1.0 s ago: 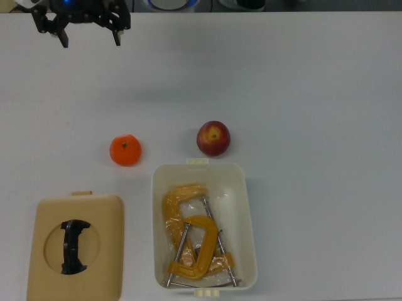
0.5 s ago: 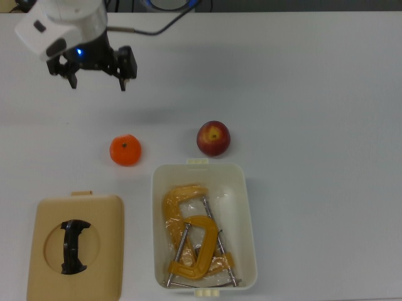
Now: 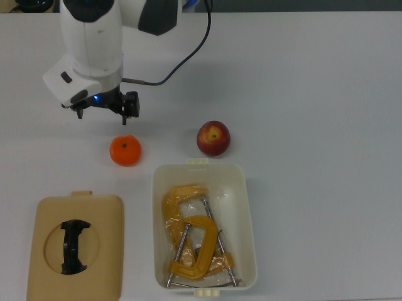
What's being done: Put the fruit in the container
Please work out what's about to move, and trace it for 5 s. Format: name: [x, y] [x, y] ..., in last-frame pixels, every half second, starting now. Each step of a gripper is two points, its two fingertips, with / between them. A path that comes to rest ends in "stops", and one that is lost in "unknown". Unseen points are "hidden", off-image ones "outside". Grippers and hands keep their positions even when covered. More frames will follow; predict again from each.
orange: [126, 150] [125, 150] [119, 150] [119, 150] [120, 151] [123, 135] [151, 158] [175, 202] [174, 208] stops
gripper: [84, 116]/[124, 122] [98, 136]/[136, 143] [103, 142]/[139, 150] [105, 143]/[141, 152] [110, 146]/[138, 154] [104, 119]/[138, 128] [147, 157]/[178, 172] [165, 183]/[200, 206] [173, 113]/[218, 122] [204, 119]/[242, 123] [200, 137]/[235, 141]

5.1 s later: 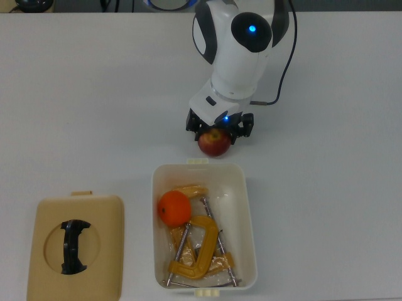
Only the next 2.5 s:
red apple: [215, 139] [221, 137] [190, 161] [188, 191] [221, 200] [221, 200]
gripper: [200, 138]/[233, 142] [205, 137]/[241, 142] [173, 155]/[212, 168] [169, 181]/[207, 199] [164, 148]/[206, 163] [151, 109]/[194, 112]

